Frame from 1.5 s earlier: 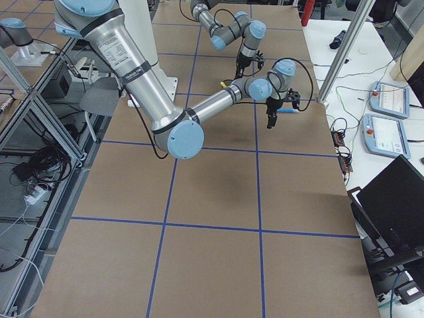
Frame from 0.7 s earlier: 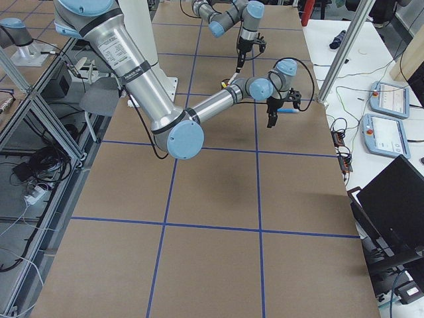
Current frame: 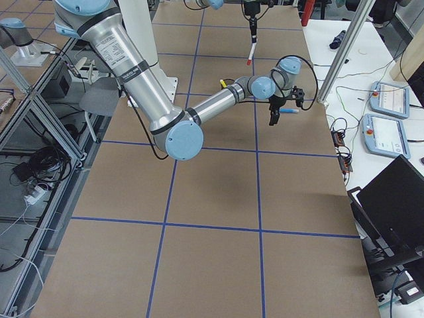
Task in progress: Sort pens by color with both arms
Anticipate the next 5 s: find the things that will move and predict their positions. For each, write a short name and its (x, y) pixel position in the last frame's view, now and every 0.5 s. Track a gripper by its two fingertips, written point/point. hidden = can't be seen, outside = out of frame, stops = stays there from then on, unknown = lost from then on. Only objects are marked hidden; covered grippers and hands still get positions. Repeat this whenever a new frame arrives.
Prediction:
white marker with red cap: (251, 54) hidden hidden hidden hidden hidden hidden hidden hidden (280, 102) (280, 102)
robot's left gripper: (256, 41)/(256, 42) (280, 32)/(281, 32) (290, 47)/(291, 48) (289, 59)/(290, 60) (285, 72)/(286, 73) (283, 79)/(284, 80) (283, 83)/(284, 84) (282, 85)/(283, 86) (281, 84)/(284, 88) (283, 75)/(287, 82) (286, 59)/(289, 66)
robot's right gripper: (270, 110)/(271, 124) (273, 107)/(273, 121) (275, 106)/(275, 120) (276, 105)/(276, 120) (276, 106)/(276, 121) (275, 107)/(276, 121) (275, 107)/(276, 122) (275, 107)/(275, 121) (275, 105)/(275, 120) (273, 100)/(274, 115) (270, 92)/(271, 107)

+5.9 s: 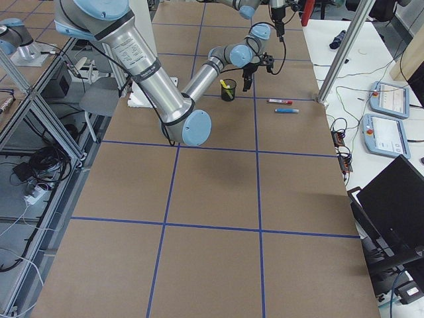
green highlighter: (229, 90) (229, 90) (229, 90) (229, 90) (229, 90) (229, 90) (229, 90) (230, 88) (236, 79) (243, 70) (251, 63)
robot's right gripper: (243, 77)/(243, 90) (235, 76)/(233, 89) (233, 78)/(229, 91) (231, 79)/(228, 91) (229, 82)/(227, 90) (228, 83)/(226, 89) (228, 85)/(227, 90) (228, 84)/(227, 88) (231, 82)/(230, 85) (236, 70)/(235, 73) (252, 56)/(251, 59)

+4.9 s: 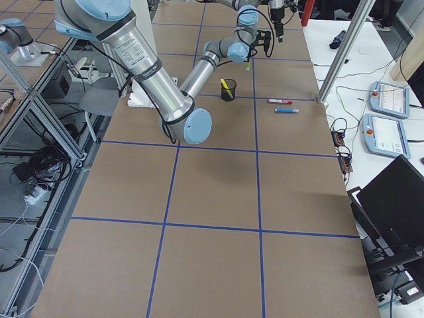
green highlighter: (248, 62) (267, 68) (286, 73) (291, 81) (290, 89) (288, 88) (286, 89) (284, 91) (282, 93) hidden hidden
robot's left gripper: (279, 37)/(281, 42) (279, 34)/(282, 40) (280, 30)/(282, 35) (278, 30)/(280, 36) (277, 32)/(279, 38) (278, 34)/(280, 39) (278, 34)/(280, 39) (279, 34)/(281, 39) (272, 36)/(274, 41) (258, 49)/(259, 56) (244, 60)/(243, 70)
robot's right gripper: (248, 57)/(247, 61) (272, 59)/(272, 62) (285, 67)/(285, 69) (286, 75)/(286, 77) (285, 83)/(285, 85) (282, 83)/(282, 84) (279, 77)/(280, 82) (285, 66)/(287, 77) (297, 70)/(299, 84) (303, 86)/(302, 101) (299, 100)/(297, 115)

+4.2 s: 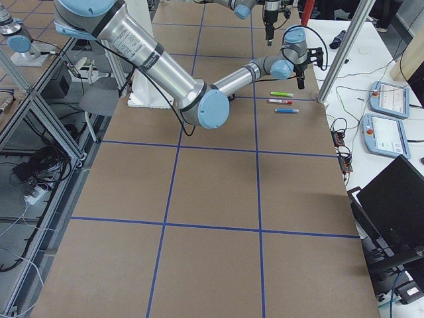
robot's left gripper: (267, 40)/(269, 46) (252, 53)/(252, 62) (237, 66)/(236, 76) (229, 71)/(227, 82) (227, 75)/(225, 83) (224, 76)/(222, 83) stops
robot's right gripper: (301, 74)/(302, 89) (302, 94)/(300, 110) (299, 101)/(297, 116) stops

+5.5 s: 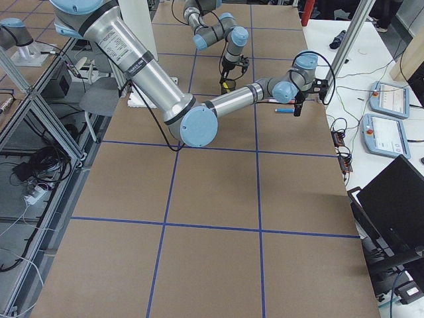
yellow highlighter: (227, 89) (227, 89) (230, 86) (231, 78) (228, 65) (245, 59) hidden hidden hidden hidden hidden
robot's left gripper: (223, 78)/(221, 82) (223, 78)/(222, 81) (224, 76)/(224, 78) (221, 65)/(220, 67) (219, 54)/(218, 56) (235, 50)/(234, 52) (260, 57)/(260, 58) (276, 71)/(277, 72) (278, 76)/(279, 78) (276, 80)/(277, 81) (275, 77)/(276, 84)

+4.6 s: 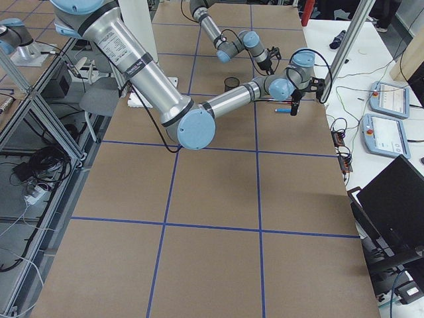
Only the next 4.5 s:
robot's left gripper: (275, 80)/(276, 83) (276, 73)/(278, 82) (283, 48)/(282, 56) (275, 16)/(271, 23) (263, 2)/(257, 9) (258, 0)/(254, 7) outside outside stops
robot's right gripper: (295, 99)/(293, 114) (296, 96)/(296, 112) (294, 103)/(294, 119) (285, 122)/(286, 139) (273, 141)/(271, 158) (258, 170)/(260, 191) (237, 199)/(239, 223) (232, 207)/(230, 231) (235, 202)/(233, 226) (236, 200)/(233, 225)

